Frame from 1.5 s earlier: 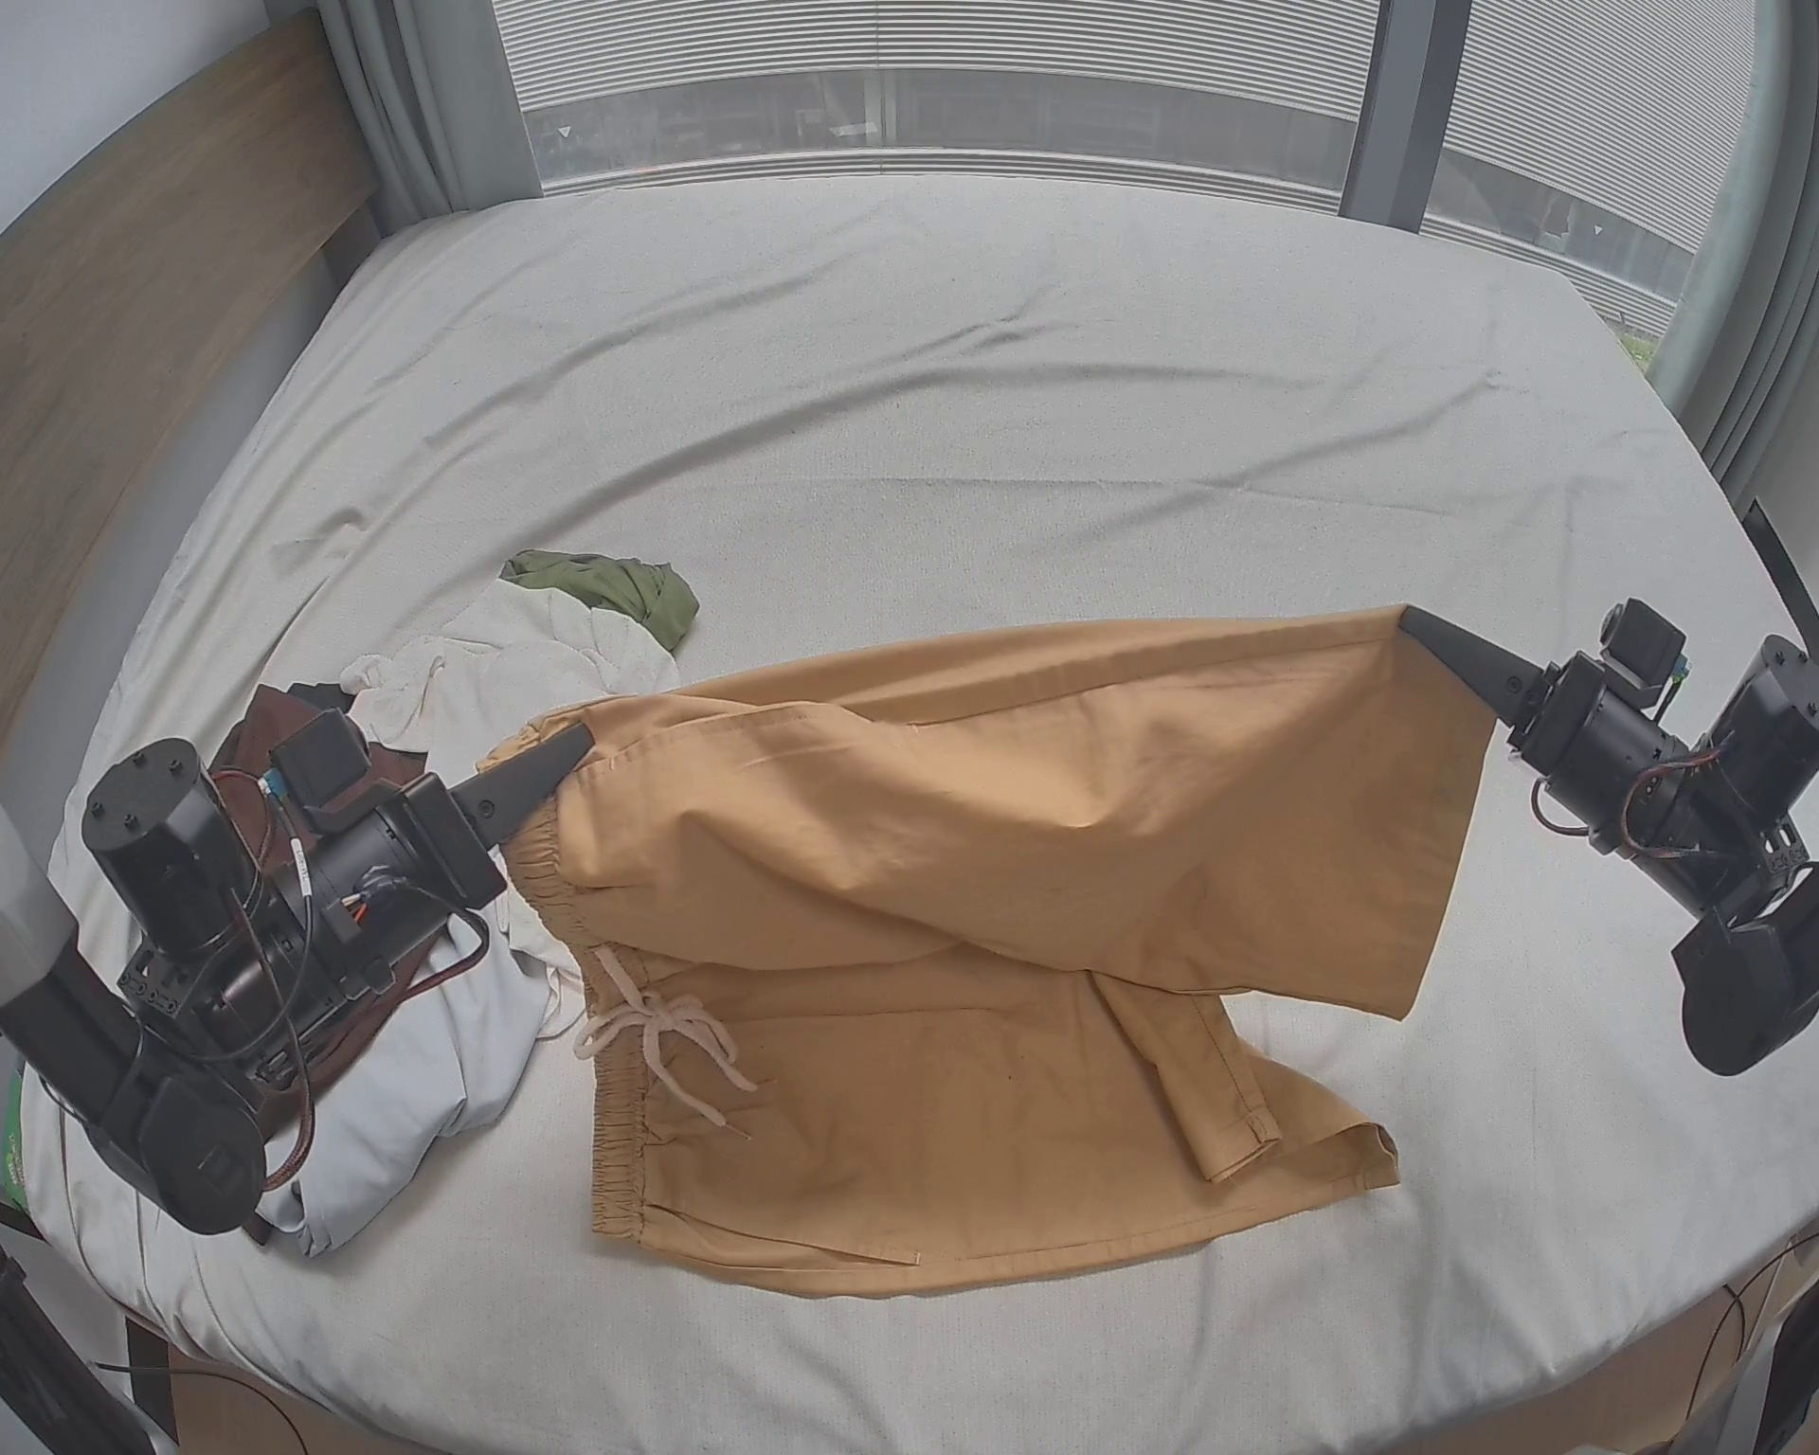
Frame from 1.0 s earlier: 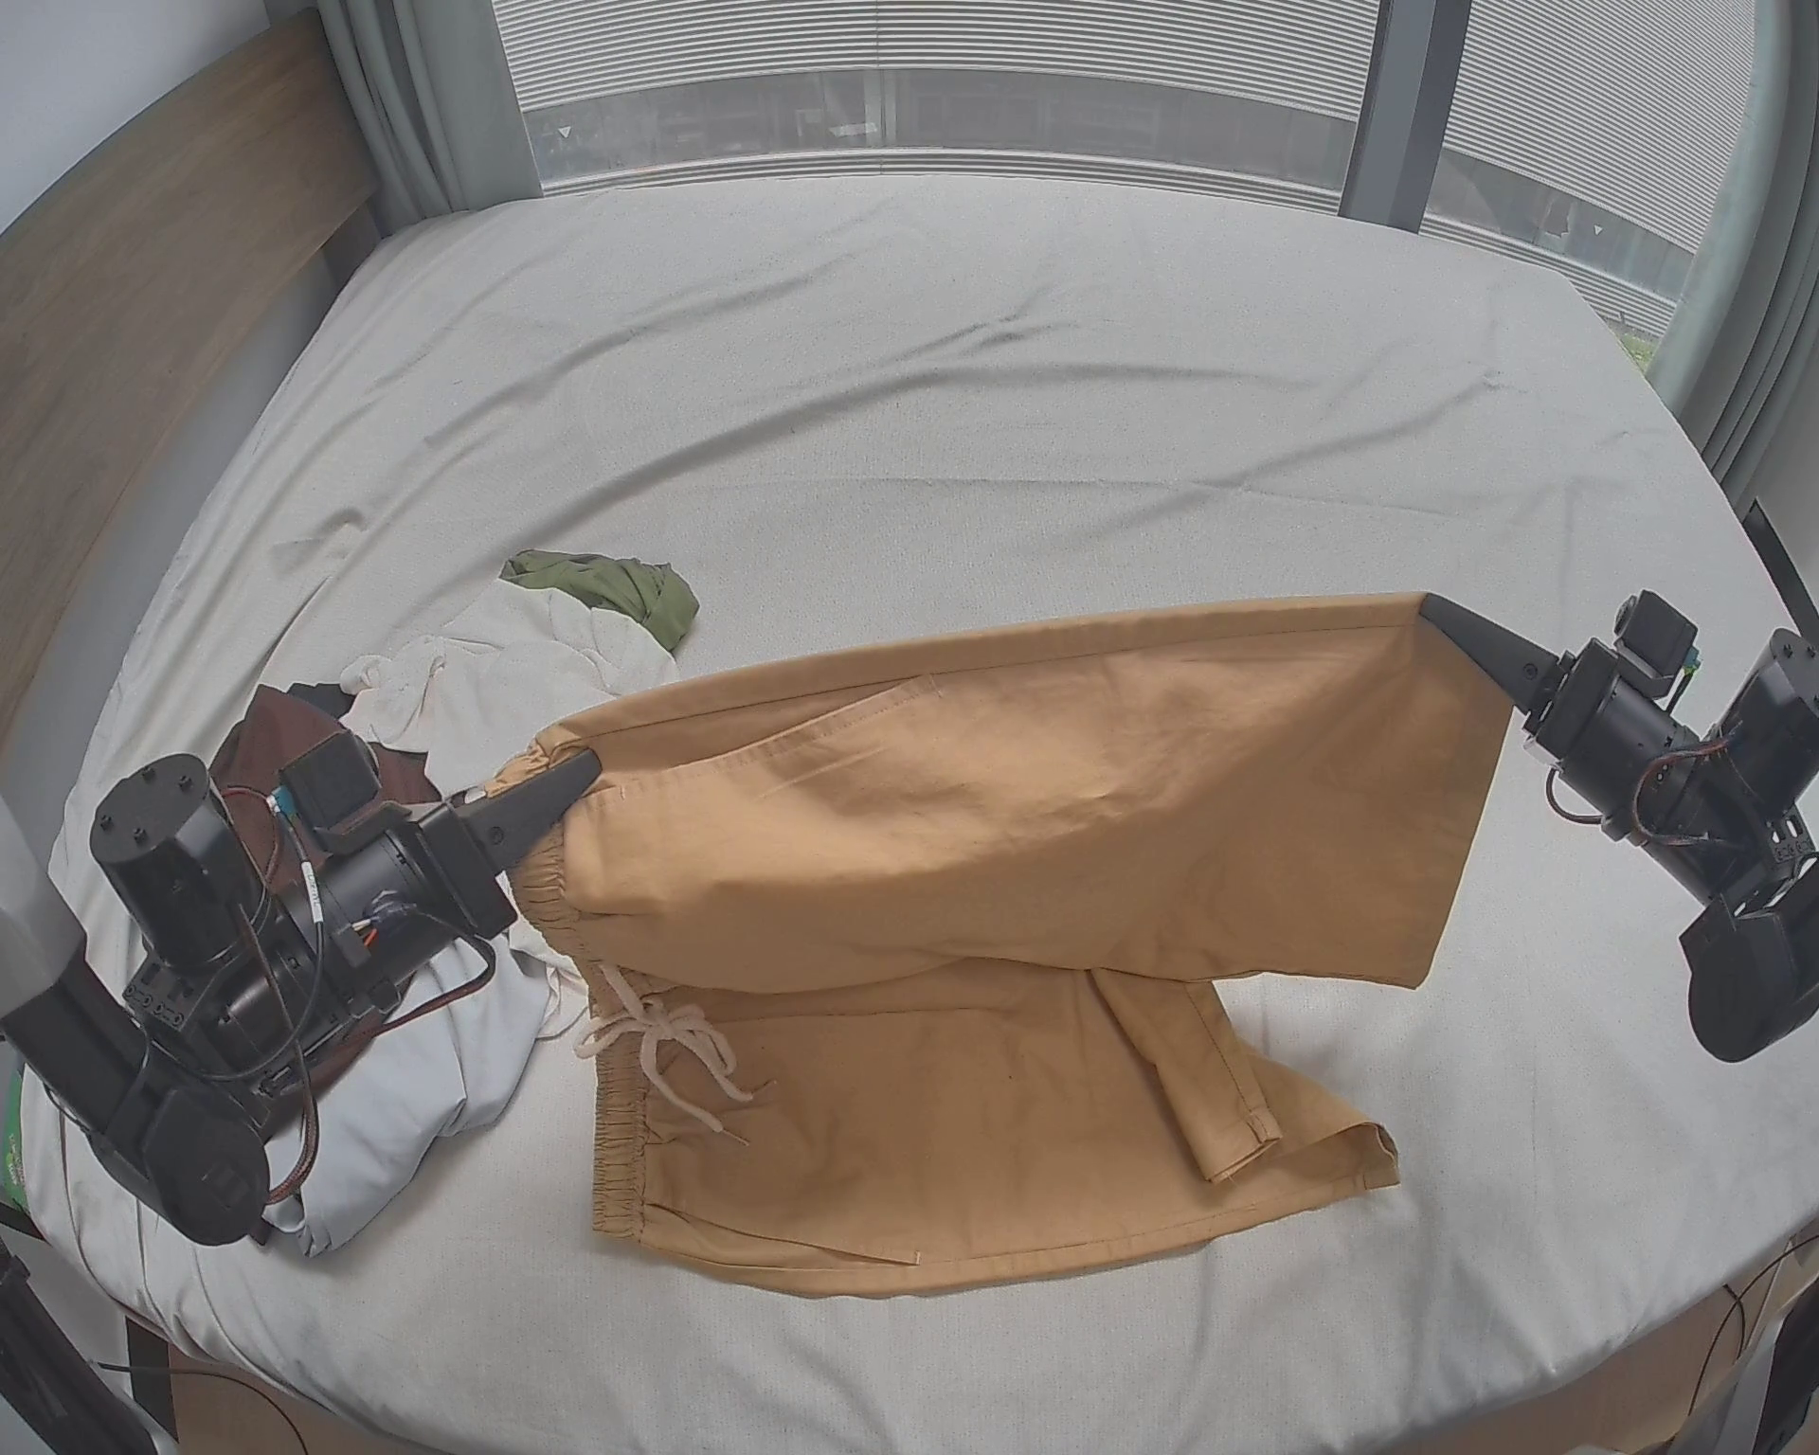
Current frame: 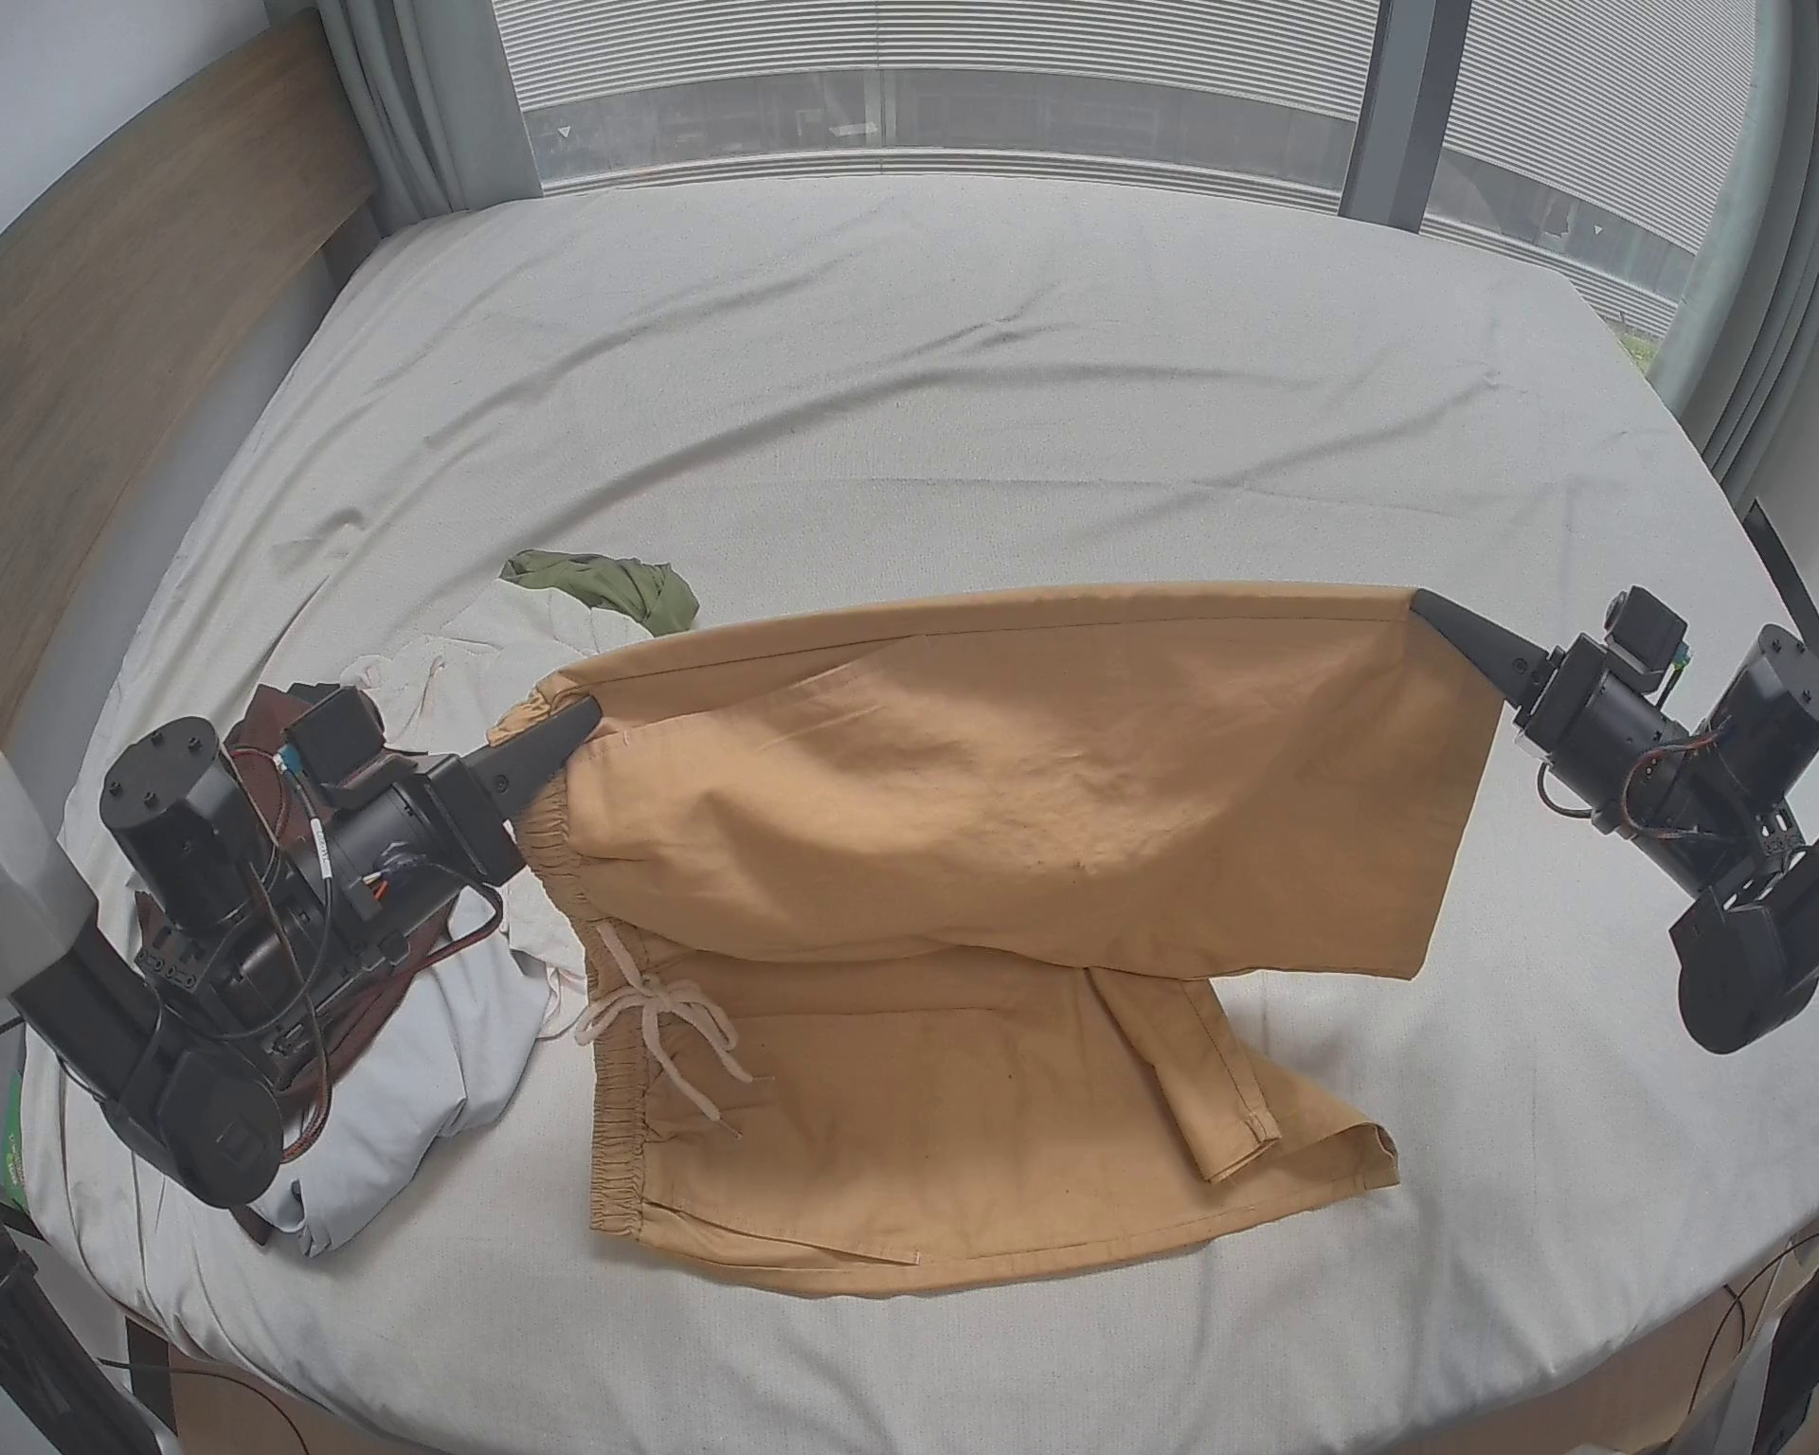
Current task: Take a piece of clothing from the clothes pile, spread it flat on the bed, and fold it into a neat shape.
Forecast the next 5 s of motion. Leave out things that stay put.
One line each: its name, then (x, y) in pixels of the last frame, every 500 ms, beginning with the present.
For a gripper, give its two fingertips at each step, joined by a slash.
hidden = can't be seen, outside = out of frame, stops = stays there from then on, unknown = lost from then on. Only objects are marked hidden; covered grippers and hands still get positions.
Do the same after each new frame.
tan drawstring shorts: (998, 915) (992, 916) (986, 917) (981, 918) (969, 918) (955, 950) stops
robot's left gripper: (586, 705)/(591, 704) (604, 686)/(609, 685) (623, 667)/(628, 665) (631, 645)/(636, 643) (633, 647)/(640, 644) (598, 676)/(687, 640) (588, 815)/(677, 787) (546, 893)/(631, 886) (591, 927)/(683, 937) stops
robot's right gripper: (1423, 592)/(1423, 593) (1374, 598)/(1375, 599) (1339, 586)/(1340, 589) (1324, 580)/(1325, 582) (1301, 560)/(1307, 569) (1293, 612)/(1322, 644) (1292, 821)/(1344, 814) (1259, 967)/(1318, 935) (1221, 1078)/(1285, 1033) (1218, 1085)/(1282, 1038) (1210, 1093)/(1273, 1037)

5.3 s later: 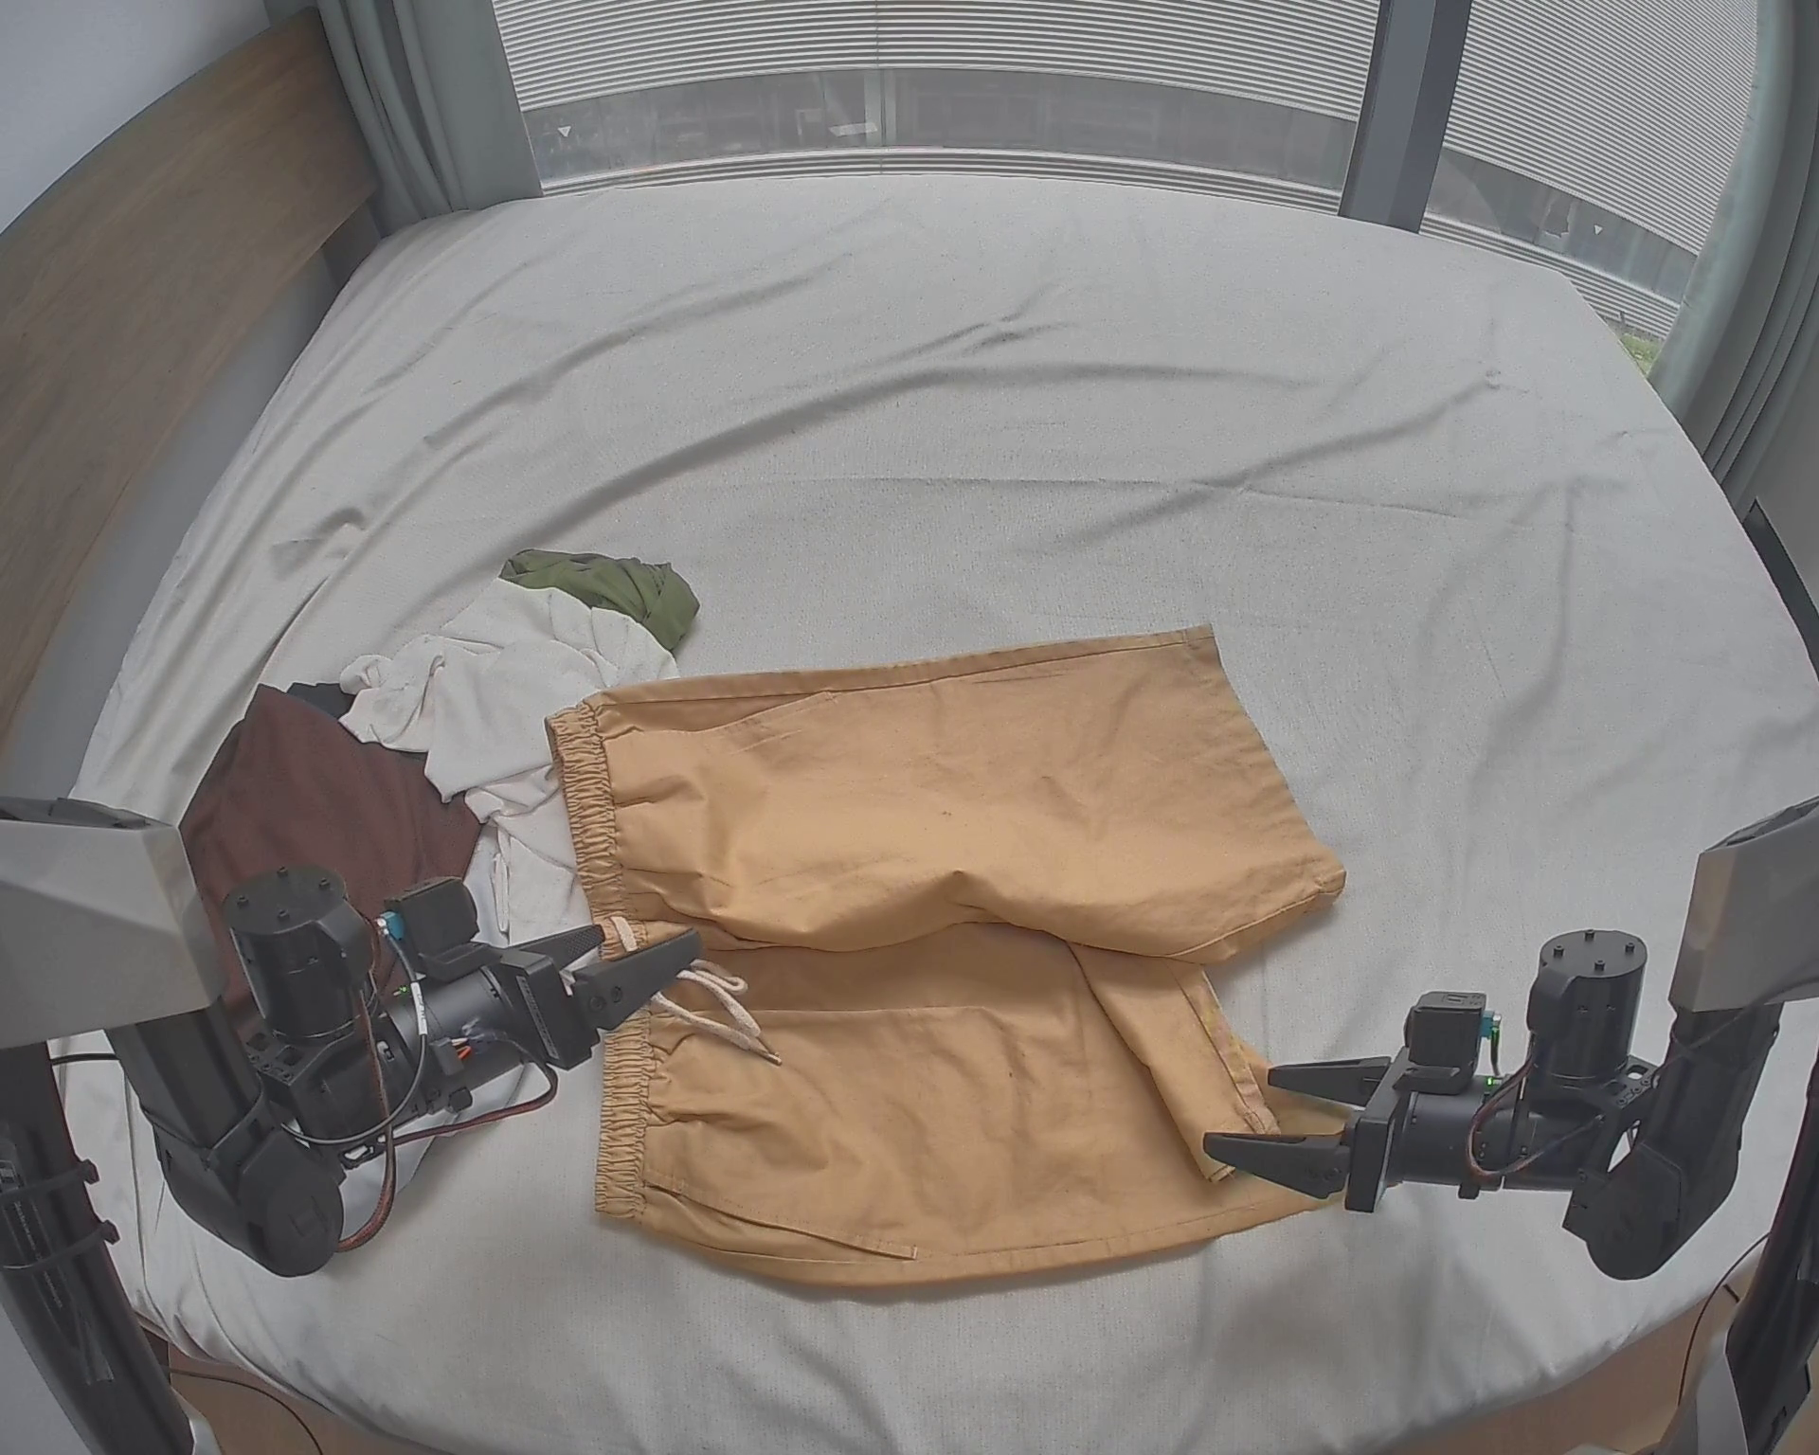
robot's left gripper: (601, 929)/(693, 939) (598, 922)/(690, 932) (598, 918)/(689, 928) (599, 919)/(691, 929) (602, 924)/(694, 934) (603, 928)/(696, 937) (605, 930)/(697, 940) (599, 1008)/(691, 1019) (595, 1103)/(690, 1114) (591, 1172)/(689, 1182) (614, 1184)/(682, 1191)
robot's right gripper: (1210, 1136)/(1275, 1072) (1205, 1175)/(1273, 1113) (1231, 1138)/(1238, 1131) (1289, 1035)/(1292, 1033) (1335, 956)/(1339, 955) (1349, 913)/(1352, 912) (1352, 877)/(1357, 876) (1339, 842)/(1418, 827) (1327, 840)/(1408, 817) (1323, 851)/(1404, 829) (1322, 857)/(1403, 835)

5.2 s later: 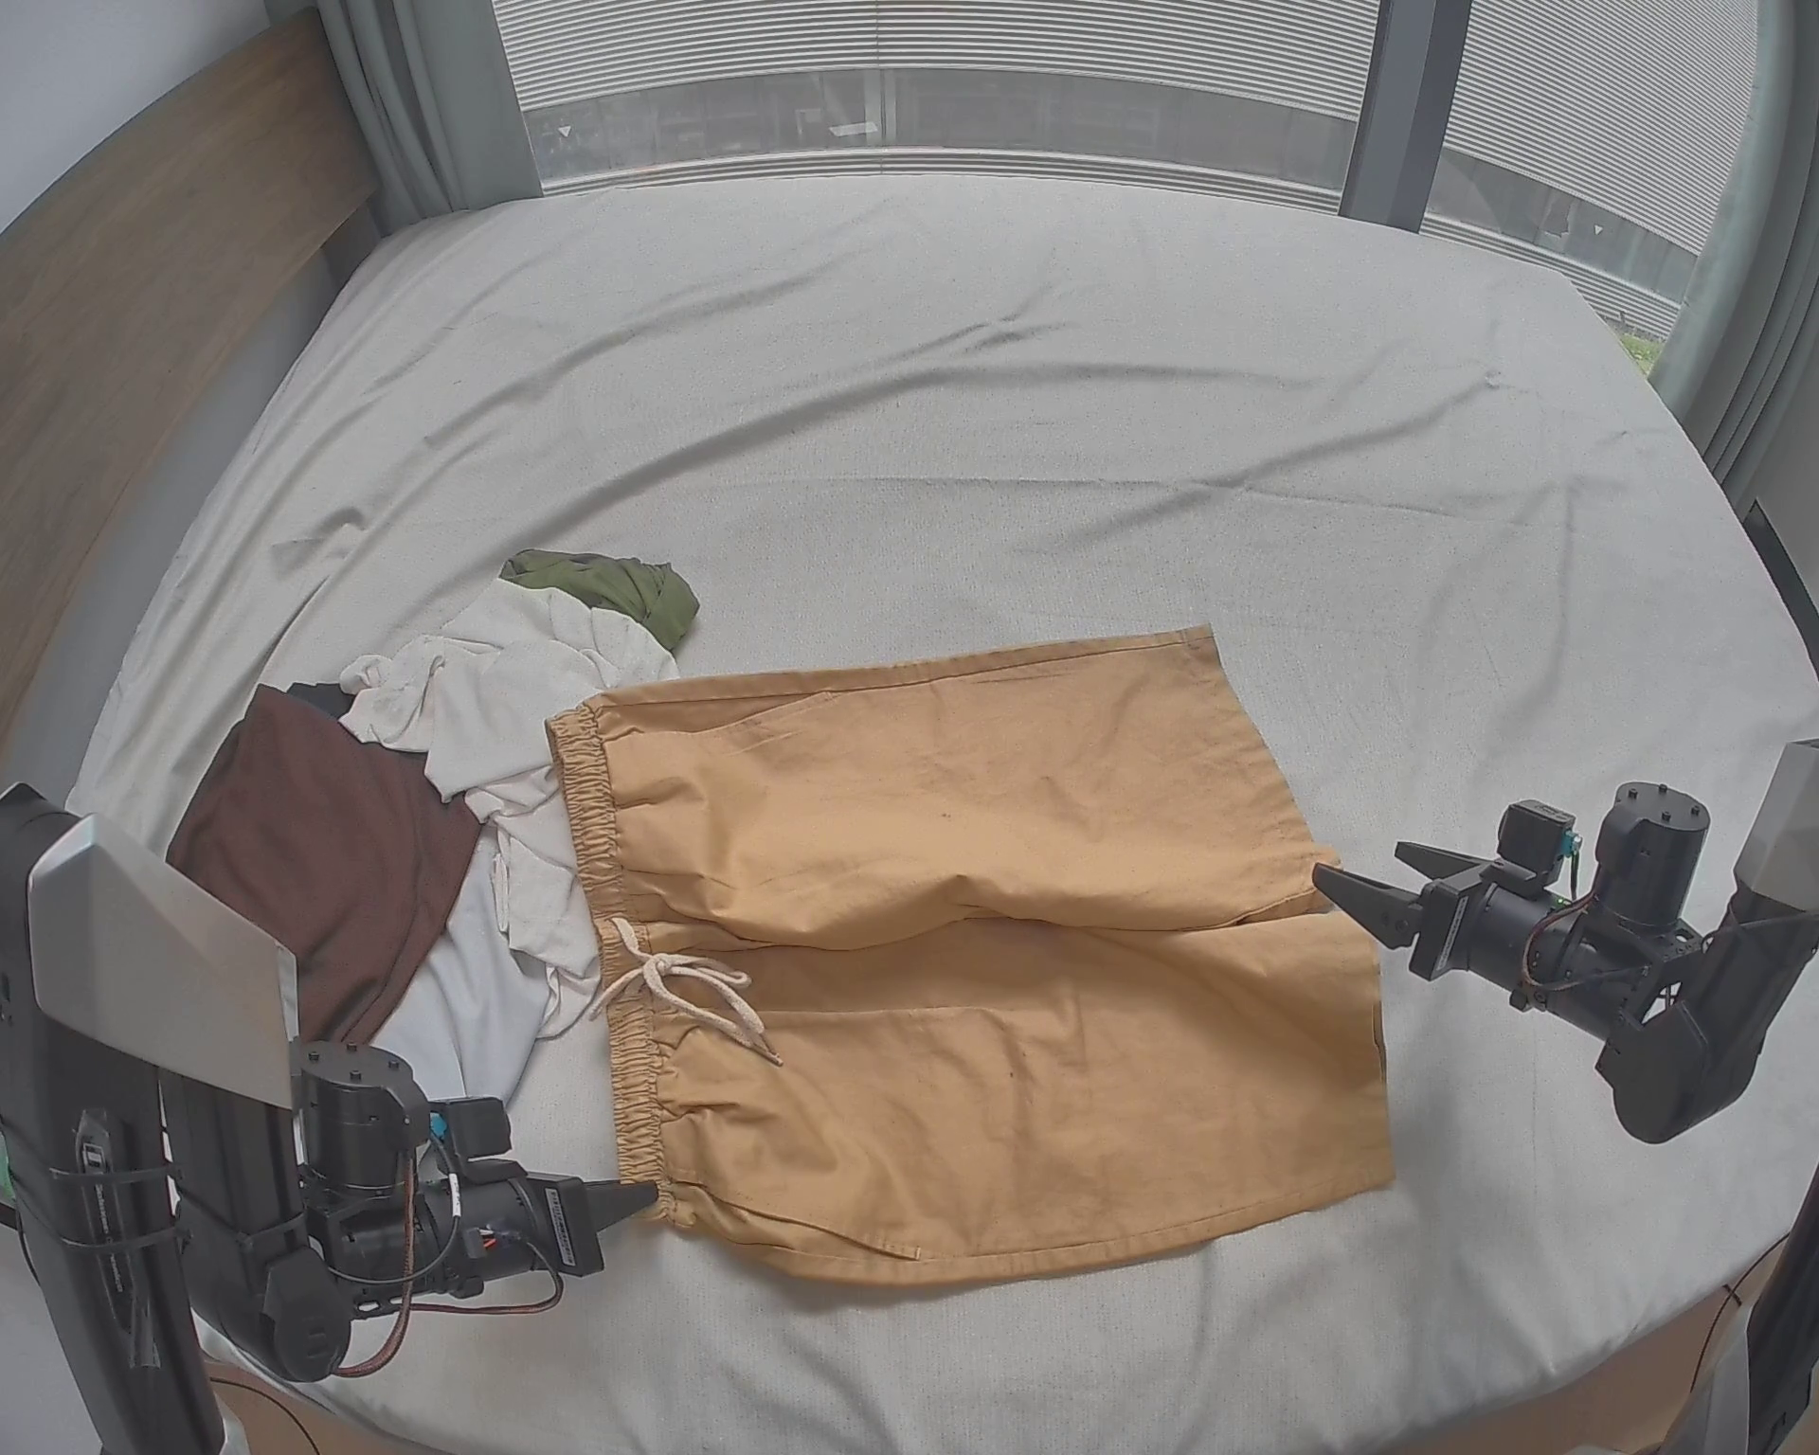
tan drawstring shorts: (975, 961) (973, 959) (972, 958) (972, 958) (972, 958) (972, 957) (972, 956) (972, 955) (972, 930) (972, 889) (969, 870)
robot's left gripper: (642, 1189)/(652, 1190) (614, 1173)/(620, 1174) (613, 1172)/(619, 1173) (615, 1171)/(621, 1172) (615, 1168)/(622, 1169) (615, 1180)/(622, 1180) (581, 1196)/(587, 1197) (573, 1146)/(579, 1147) (571, 1027)/(576, 1028) (550, 925)/(554, 924) (542, 898)/(546, 897)
robot's right gripper: (1322, 866)/(1403, 844) (1320, 1023)/(1404, 985) (1327, 1156)/(1411, 1111) (1315, 1198)/(1396, 1154) (1339, 1173)/(1361, 1163) (1345, 1187)/(1349, 1185) (1354, 1223)/(1359, 1220) (1349, 1200)/(1353, 1197) (1357, 1017)/(1360, 1014) (1345, 1042)/(1349, 1039) (1359, 942)/(1362, 940)

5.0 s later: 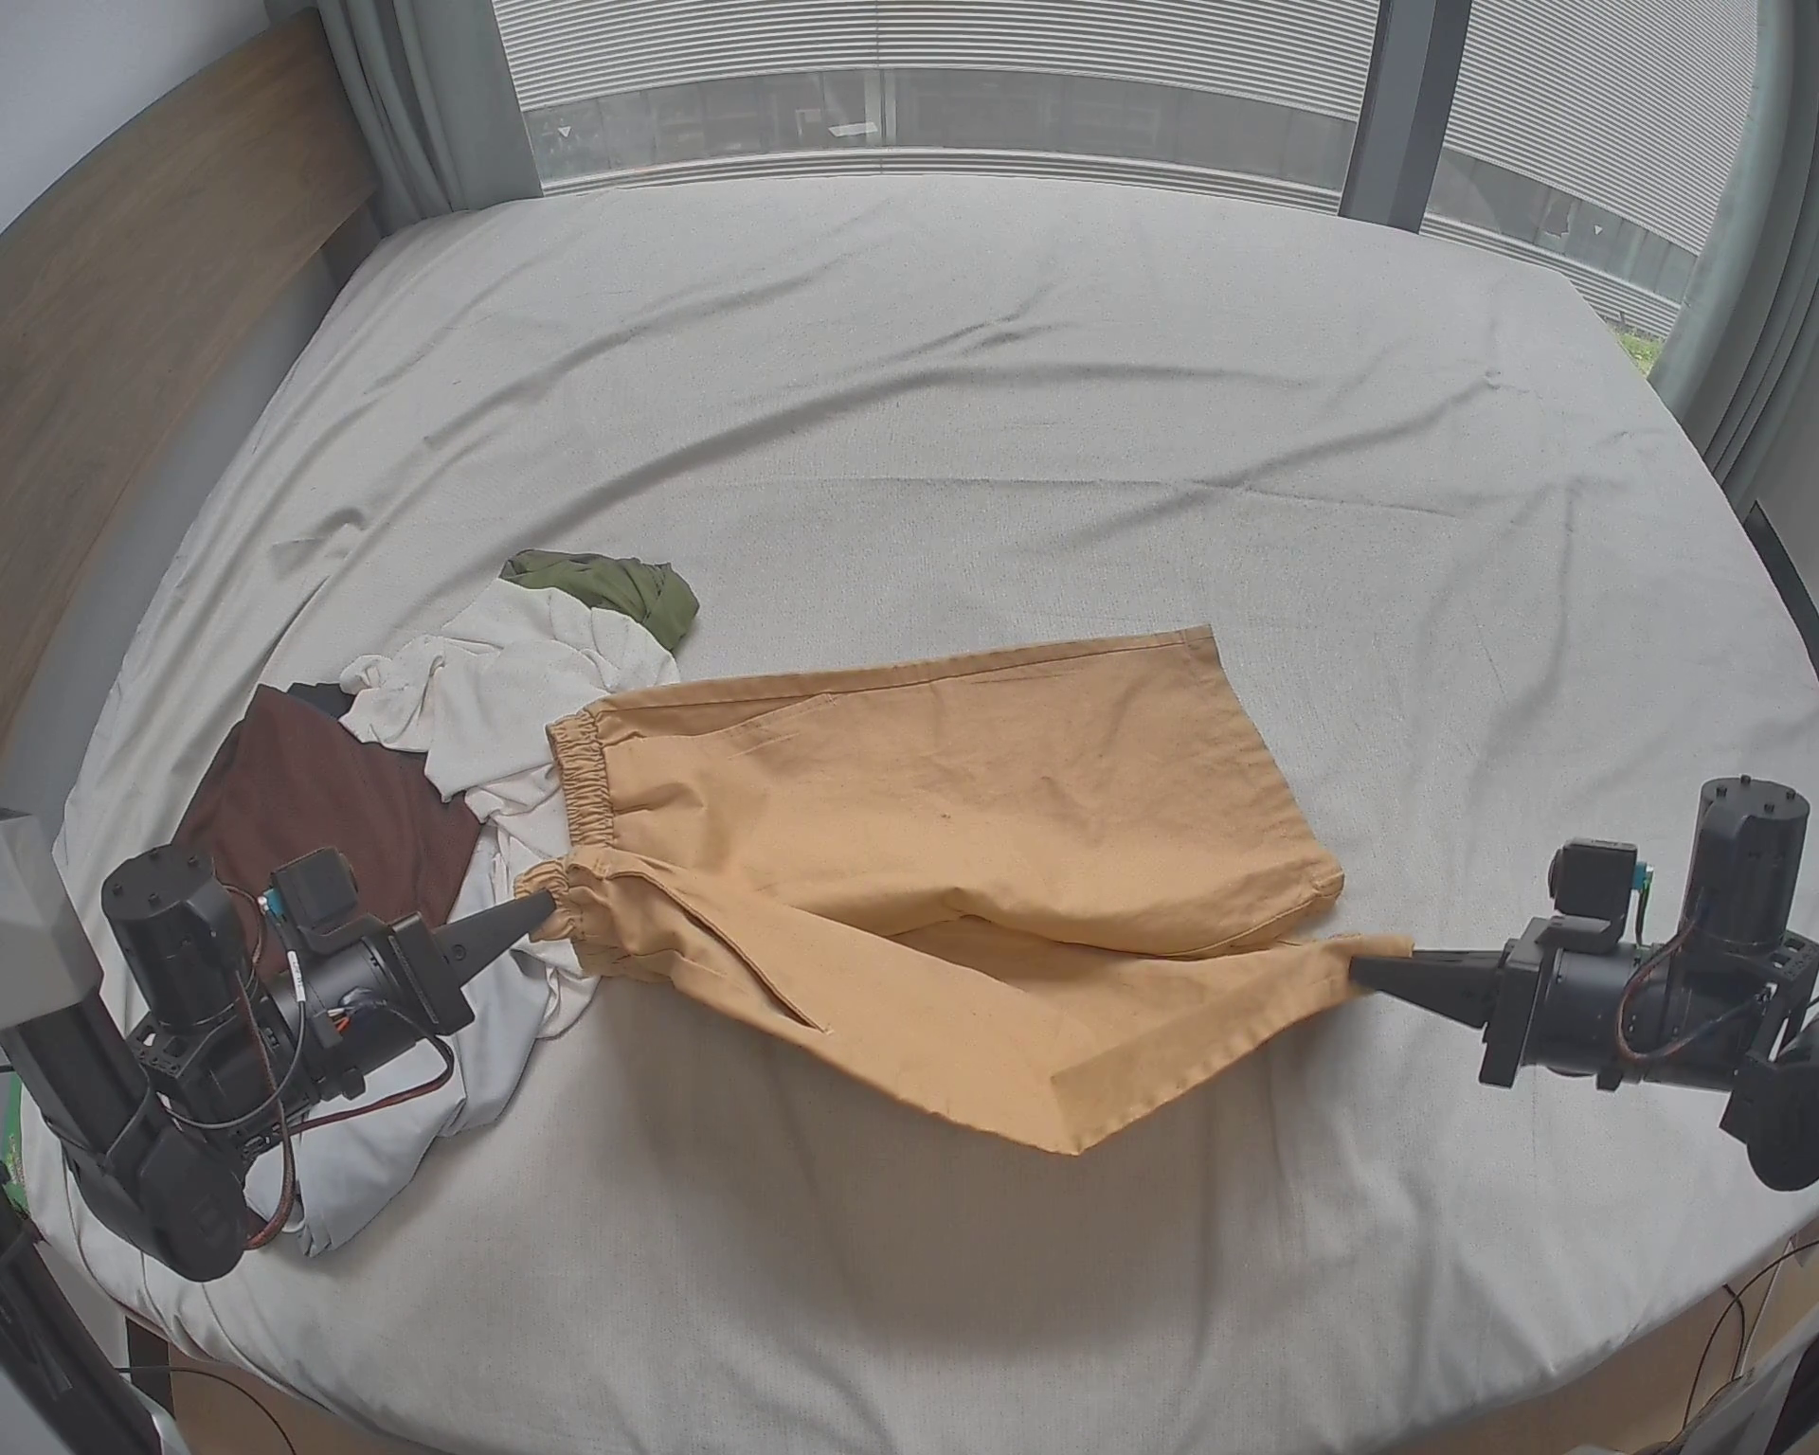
tan drawstring shorts: (969, 870) (964, 838) (969, 816) (975, 804) (978, 796) (979, 789) (972, 784) (966, 764) (958, 756) (958, 762) (946, 793)
robot's left gripper: (542, 898)/(546, 897) (531, 848)/(535, 846) (532, 833)/(536, 831) (535, 840)/(539, 837) (533, 829)/(537, 827) (529, 812)/(533, 809) (538, 800)/(542, 797) (554, 745)/(558, 741) (553, 727)/(557, 723) (559, 732)/(563, 728) (476, 715)/(541, 646)
robot's right gripper: (1359, 942)/(1362, 940) (1357, 778)/(1361, 778) (1360, 677)/(1363, 678) (1355, 629)/(1359, 631) (1350, 582)/(1353, 584) (1342, 554)/(1346, 556) (1293, 538)/(1297, 540) (1271, 538)/(1275, 540) (1250, 551)/(1254, 553) (1232, 556)/(1236, 558) (1202, 543)/(1268, 574)

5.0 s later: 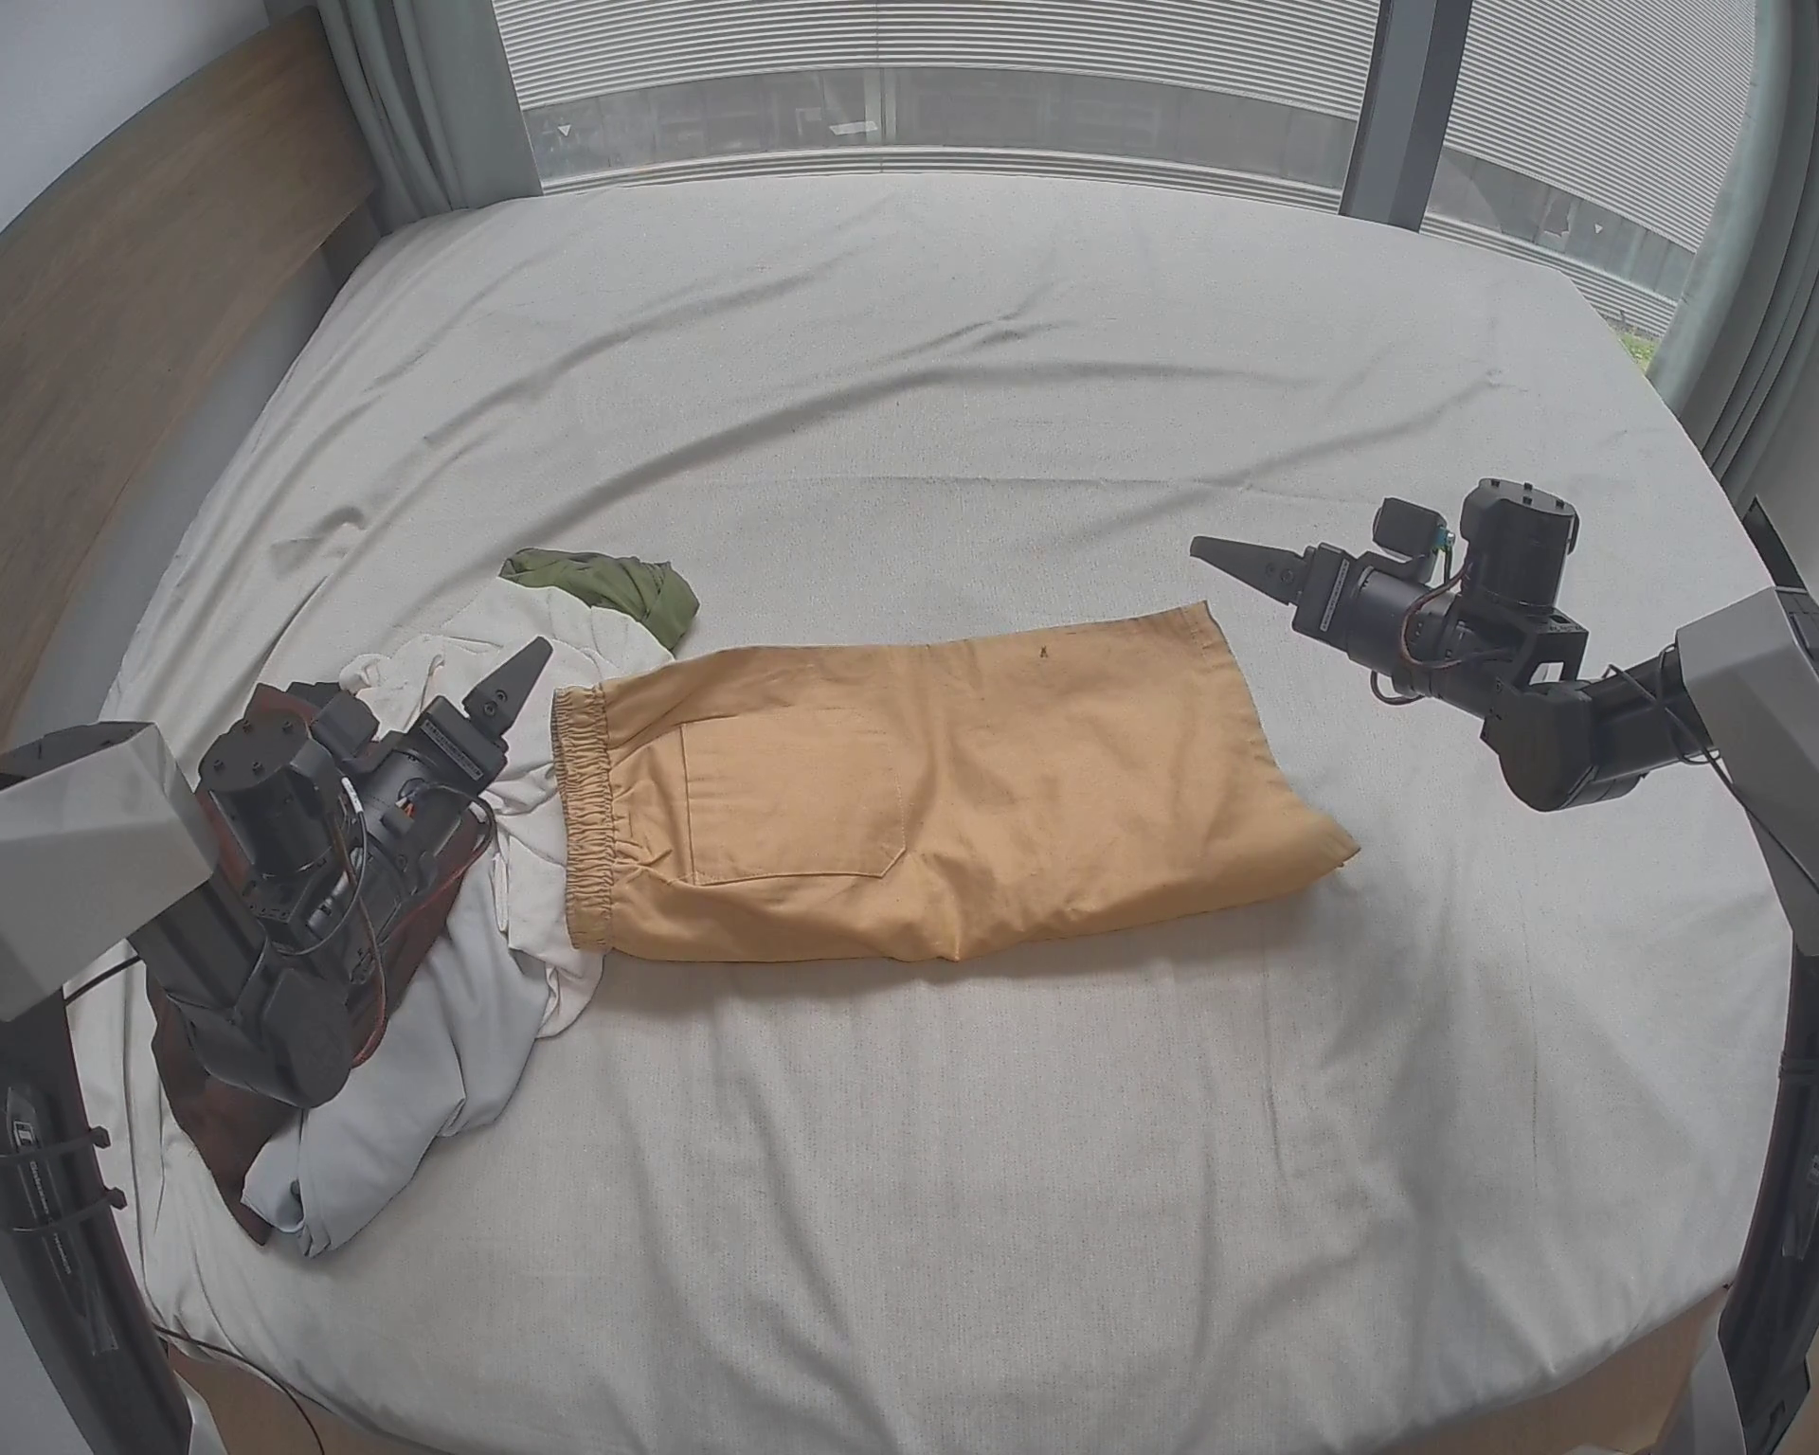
tan drawstring shorts: (946, 793) (946, 793) (946, 793) (946, 793) (946, 793) (946, 793) (948, 795) (961, 809) (997, 849) (1044, 901) (1085, 947)
robot's left gripper: (476, 715)/(541, 646) (507, 759)/(569, 701) (566, 845)/(644, 822) (574, 853)/(653, 832) (575, 853)/(655, 832) (574, 851)/(654, 829) (574, 849)/(653, 827) (573, 849)/(652, 825) (569, 843)/(647, 819) (570, 842)/(648, 819) (588, 892)/(668, 872)
robot's right gripper: (1202, 543)/(1268, 574) (1287, 692)/(1353, 725) (1322, 801)/(1384, 838) (1244, 837)/(1310, 878) (1150, 837)/(1227, 875) (1089, 800)/(1174, 837) (1120, 829)/(1159, 845) (1156, 871)/(1169, 875) (1205, 905)/(1218, 907) (1269, 972)/(1282, 973) (1336, 1021)/(1350, 1022)

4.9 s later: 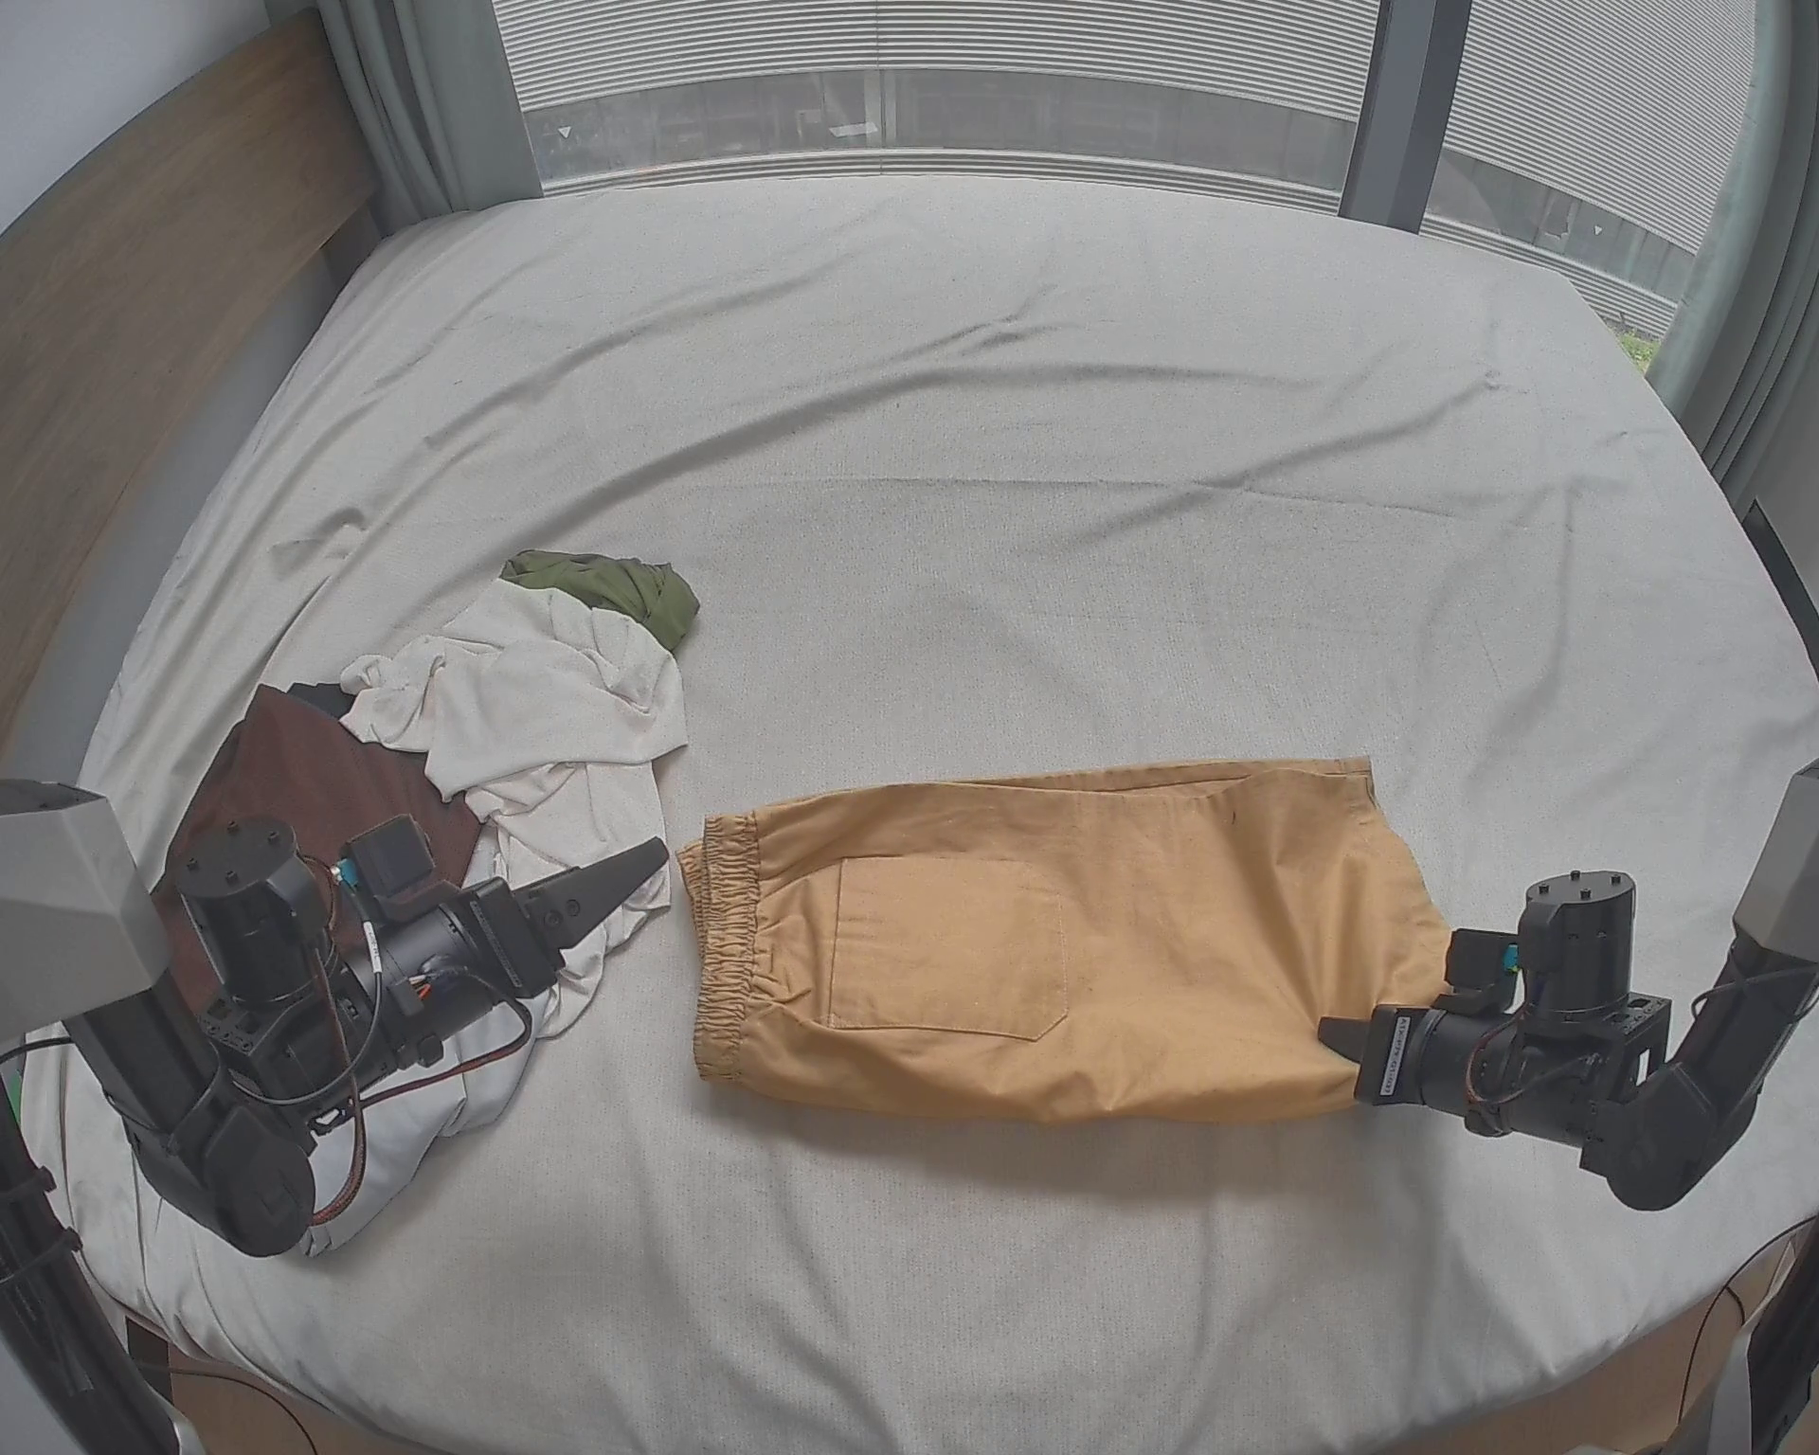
tan drawstring shorts: (1083, 943) (1092, 958) (1095, 961) (1097, 965) (1097, 966) (1097, 966) (1097, 966) (1097, 966) (1067, 965) (1017, 963) (966, 961)
robot's left gripper: (581, 878)/(660, 857) (635, 956)/(720, 942) (656, 1001)/(743, 988) (660, 1005)/(747, 992) (666, 993)/(755, 977) (682, 965)/(772, 947) (706, 953)/(798, 935) (738, 951)/(826, 928) (765, 955)/(777, 951) (683, 932)/(696, 926) (611, 925)/(622, 918)
robot's right gripper: (1330, 1019)/(1343, 1019) (1296, 995)/(1388, 998) (1371, 892)/(1466, 907) (1428, 791)/(1518, 813) (1242, 706)/(1342, 720) (1215, 727)/(1310, 742) (1212, 728)/(1307, 742) (1208, 733)/(1303, 746) (1207, 736)/(1302, 749) (1203, 749)/(1298, 761) (1181, 793)/(1277, 799)

